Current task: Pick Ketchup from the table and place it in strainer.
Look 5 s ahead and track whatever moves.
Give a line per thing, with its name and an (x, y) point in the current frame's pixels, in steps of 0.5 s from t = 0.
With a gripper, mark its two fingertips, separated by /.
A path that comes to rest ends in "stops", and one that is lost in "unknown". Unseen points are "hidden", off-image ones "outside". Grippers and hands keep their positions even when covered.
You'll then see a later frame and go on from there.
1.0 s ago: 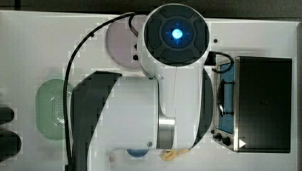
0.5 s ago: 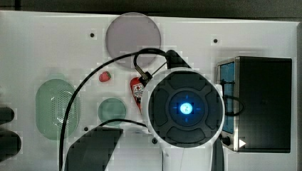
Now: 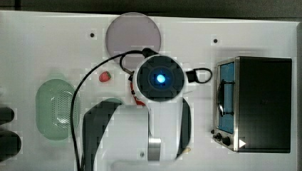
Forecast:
red ketchup bottle: (142, 96) hidden hidden (142, 96) (142, 93) (138, 88) (135, 82) (101, 94) (64, 103) (52, 102) (56, 104)
gripper: (166, 97)/(141, 83) (155, 98)/(132, 97) (153, 91)/(132, 95) (152, 100)/(134, 103) (148, 99)/(136, 101) (151, 97)/(138, 99) (147, 91)/(130, 94) (114, 100)/(97, 103) (69, 112)/(53, 114) (54, 114)/(37, 113) (60, 114)/(40, 112)

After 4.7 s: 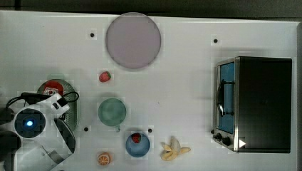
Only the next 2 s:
red ketchup bottle: (52, 103) (58, 105) (62, 106) hidden (62, 106)
gripper: (56, 114)/(39, 112) (61, 114)/(38, 112) (78, 99)/(53, 93) (135, 91)/(112, 75) (171, 111)/(149, 86)

